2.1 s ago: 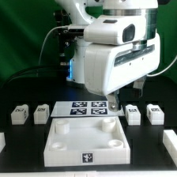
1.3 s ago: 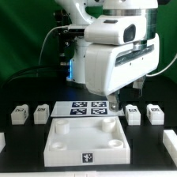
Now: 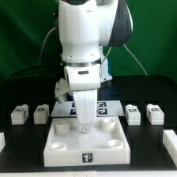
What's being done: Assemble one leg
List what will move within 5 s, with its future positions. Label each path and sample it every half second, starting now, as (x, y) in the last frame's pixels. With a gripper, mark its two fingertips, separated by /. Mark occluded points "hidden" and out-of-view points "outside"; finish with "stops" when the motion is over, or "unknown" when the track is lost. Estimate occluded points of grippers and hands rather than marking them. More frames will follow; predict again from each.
white square tabletop: (87, 140) (88, 140) (97, 142) (107, 146) (119, 149) (134, 153) stops
gripper: (86, 129)/(84, 116) (85, 125)/(85, 120) (85, 123)/(85, 122) (85, 123)/(85, 122) (112, 131)/(112, 130) (127, 136)/(126, 134) (127, 138)/(125, 132) (127, 142)/(124, 129) (127, 141)/(124, 127) (135, 119)/(147, 109) (144, 118)/(168, 111)

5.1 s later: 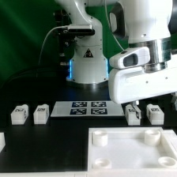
white table leg with tags: (155, 115) (155, 115) (155, 115) (155, 115) (155, 115) (155, 115) (156, 114) (157, 114) (157, 106) (157, 96) (156, 88)
gripper: (144, 118)/(170, 111) (151, 109)/outside (149, 109)/(175, 105) (152, 108)/outside (151, 110)/outside (149, 114)/(175, 112) (155, 114)/(168, 113) (156, 114)/(167, 113) (157, 106)/(169, 104) (152, 74)/(166, 72) (146, 75)/(161, 73)

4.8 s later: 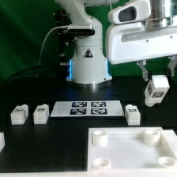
white table leg with tags: (156, 90) (155, 84) (153, 88) (155, 111) (172, 122) (175, 131) (173, 137) (171, 143) (171, 145) stops
gripper: (152, 79)/(166, 77) (145, 58)/(162, 56) (143, 67)/(160, 65) (142, 90)/(159, 87) (172, 100)/outside (171, 110)/outside (165, 116)/outside (160, 125)/outside (159, 125)/(175, 122) (148, 128)/outside (148, 129)/outside

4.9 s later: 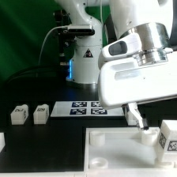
white square tabletop: (130, 153) (130, 153) (130, 153) (131, 153) (134, 153) stops
white table leg with tags: (171, 145) (171, 145) (171, 145) (170, 145) (168, 144) (168, 142) (170, 142) (172, 143) (173, 143) (168, 144) (167, 144)
gripper: (148, 129)/outside (160, 128)/outside (148, 134)/outside (152, 135)/outside (157, 134)/(175, 130) (160, 130)/outside (173, 130)/outside (160, 130)/outside (150, 137)/outside (154, 140)/(175, 136) (160, 136)/outside

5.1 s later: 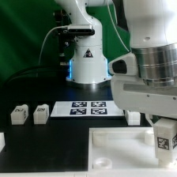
white table leg with tags: (167, 144) (169, 143) (170, 142) (171, 142) (171, 142) (168, 144) (166, 145) (169, 146) (171, 146) (170, 146) (168, 146)
gripper: (162, 136)/outside outside (166, 129)/outside (156, 131)/outside (154, 136)/outside (162, 134)/outside (170, 134)/outside (169, 132)/outside (155, 133)/outside (154, 139)/outside (162, 137)/outside

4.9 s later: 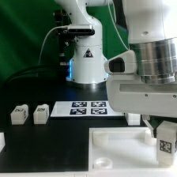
white table leg with tags: (168, 146) (169, 145) (169, 146) (169, 146) (170, 147) (169, 146) (169, 145) (172, 143) (171, 145) (169, 146) (168, 146)
gripper: (162, 138)/outside (168, 136)/(175, 141) (164, 135)/outside (150, 136)/outside (153, 141)/outside (159, 138)/outside (162, 132)/(173, 138) (169, 129)/outside (152, 132)/outside (146, 138)/outside (158, 136)/(175, 138)

